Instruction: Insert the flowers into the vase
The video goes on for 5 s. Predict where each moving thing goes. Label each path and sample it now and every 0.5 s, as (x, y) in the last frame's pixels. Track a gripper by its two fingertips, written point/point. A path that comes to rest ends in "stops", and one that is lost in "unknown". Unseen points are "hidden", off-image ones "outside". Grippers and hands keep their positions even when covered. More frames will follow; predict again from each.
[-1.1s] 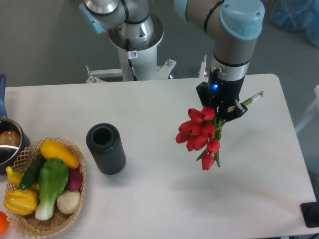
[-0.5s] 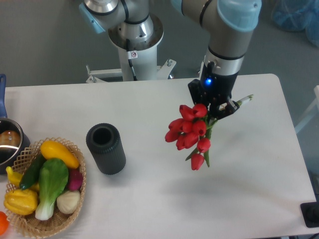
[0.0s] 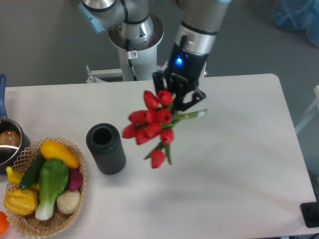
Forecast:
red tulip bouquet: (156, 125) (108, 104) (74, 86) (56, 73) (69, 81) (86, 89) (93, 98) (97, 109) (100, 122) (104, 134) (102, 134)
gripper: (171, 119)/(171, 119) (129, 101)/(129, 101) (87, 95)/(87, 95) (64, 82)/(64, 81) (75, 87)/(74, 86) (93, 97)/(91, 95) (101, 104)/(98, 102) (102, 112)/(99, 109) (107, 127)/(102, 121) (113, 136)/(105, 126) (128, 142)/(106, 117)

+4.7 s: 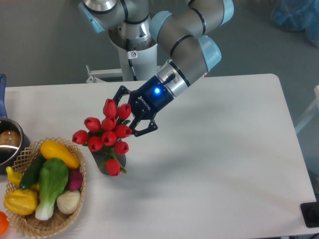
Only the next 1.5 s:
red tulip bouquet: (106, 137) (99, 132) stops
gripper: (118, 140)/(105, 125) (130, 140)/(108, 116) (143, 134)/(120, 113) (173, 126)/(148, 109)

